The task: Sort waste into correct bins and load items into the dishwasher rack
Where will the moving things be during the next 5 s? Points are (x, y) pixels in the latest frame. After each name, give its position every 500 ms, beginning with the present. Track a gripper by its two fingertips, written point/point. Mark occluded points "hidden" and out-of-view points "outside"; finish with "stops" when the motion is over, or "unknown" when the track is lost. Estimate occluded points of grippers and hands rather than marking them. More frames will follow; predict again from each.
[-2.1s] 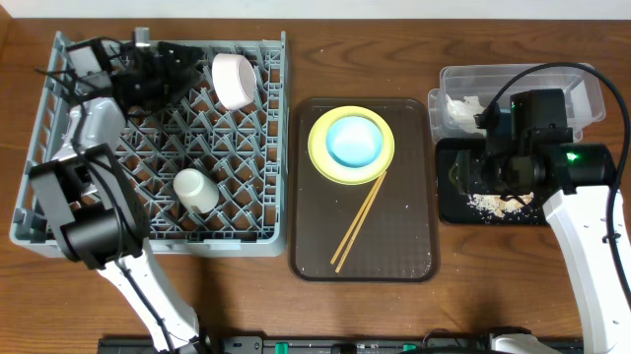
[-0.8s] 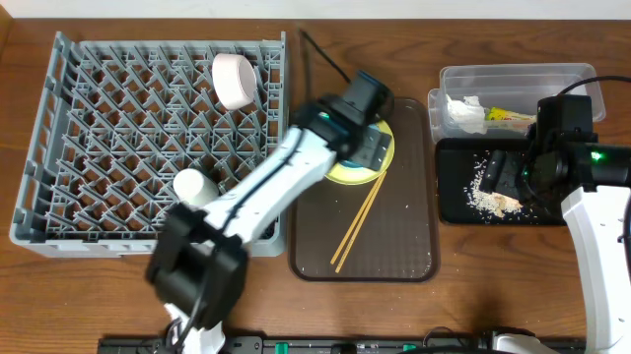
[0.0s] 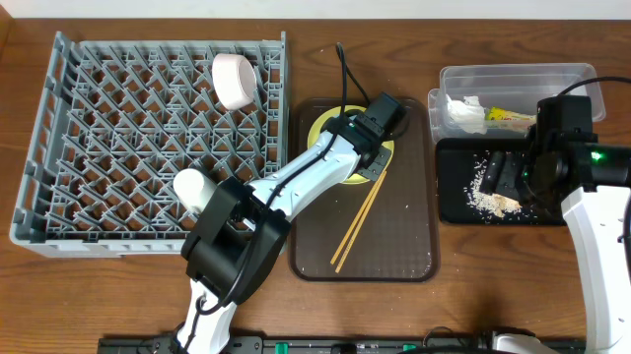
light blue bowl: hidden hidden hidden hidden (251, 102) (241, 123) (229, 144) (219, 152) stops
robot's left gripper: (359, 154)/(368, 160) (359, 159)/(365, 163) (360, 159)/(361, 160) (320, 100)/(321, 101) (250, 84)/(250, 84) (234, 100)/(234, 99) (210, 123)/(212, 116) (200, 150)/(213, 126) (190, 109)/(226, 97) (287, 158)/(328, 172) (315, 204)/(349, 223)

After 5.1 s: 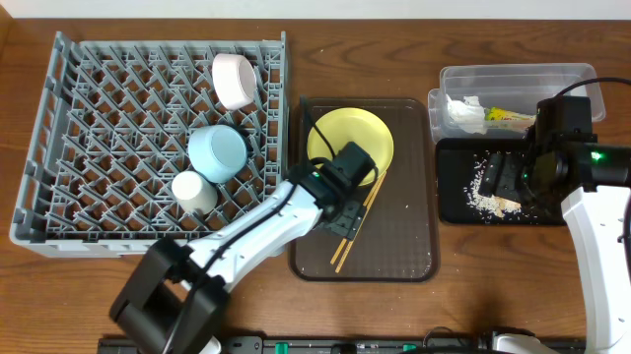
wooden chopstick: (358, 218) (357, 218) (356, 218) (355, 218) (331, 195) (307, 171) (285, 154) (268, 148) (266, 156) (264, 164) (263, 167)
wooden chopstick: (361, 222) (361, 222) (361, 222) (361, 222) (361, 222) (361, 222) (361, 222) (361, 222) (361, 222) (361, 222) (355, 209)
robot's left gripper: (318, 205)/(351, 224) (325, 209)/(353, 226) (338, 217)/(351, 225) (349, 226)/(350, 227) (341, 231)/(342, 232) (327, 197)/(328, 198) (278, 169)/(279, 170) (265, 160)/(272, 162) (276, 155)/(301, 161) (342, 203)/(363, 217) (347, 223)/(364, 235)

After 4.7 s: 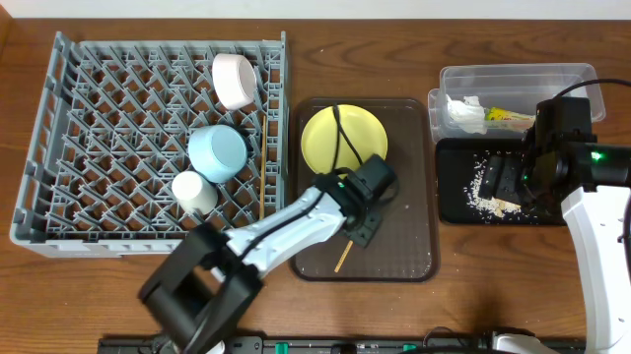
wooden chopstick: (361, 222) (351, 200) (341, 178) (288, 138) (264, 139) (274, 162) stops
yellow plate: (344, 144) (344, 144) (344, 144) (344, 144) (344, 144) (344, 144) (344, 144) (344, 144) (344, 144) (338, 156) (345, 114)
robot's left gripper: (348, 216)/(368, 231) (353, 227)/(358, 230) (354, 226)/(355, 227) (288, 151)/(289, 151) (262, 148)/(263, 148) (253, 140)/(278, 145) (329, 130)/(356, 149) (346, 156)/(367, 175) (359, 177)/(368, 186) (369, 186)/(370, 187) (376, 143)/(377, 144)

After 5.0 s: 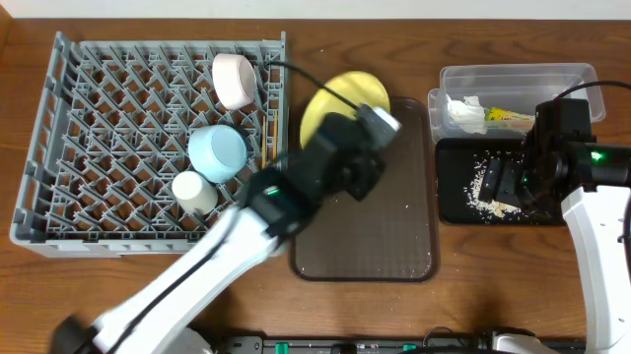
yellow plate: (345, 114) (300, 104) (270, 107) (266, 121) (273, 118) stops
robot's left gripper: (376, 143)/(377, 144) (291, 92)/(292, 92) (278, 91)/(279, 91) (261, 103)/(271, 90) (218, 111)/(248, 97) (163, 216)/(208, 198) (159, 219)/(214, 213) (151, 226)/(210, 223) stops
robot's right gripper: (487, 191)/(537, 208) (487, 191)/(537, 208) (487, 191)/(537, 208) (486, 190)/(538, 207) (474, 143)/(525, 156) (462, 165)/(511, 170) (478, 187)/(532, 194) (480, 231)/(536, 238) (476, 247)/(531, 254) (475, 219)/(531, 220) (467, 197)/(524, 194)

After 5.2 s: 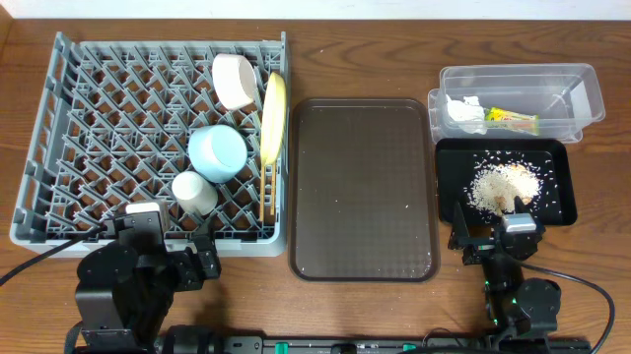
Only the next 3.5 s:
robot's left gripper: (151, 226)/(210, 224) (151, 226)/(210, 224) (151, 226)/(210, 224) (156, 233)/(214, 231) (176, 218)/(227, 217) (169, 202)/(221, 199) stops

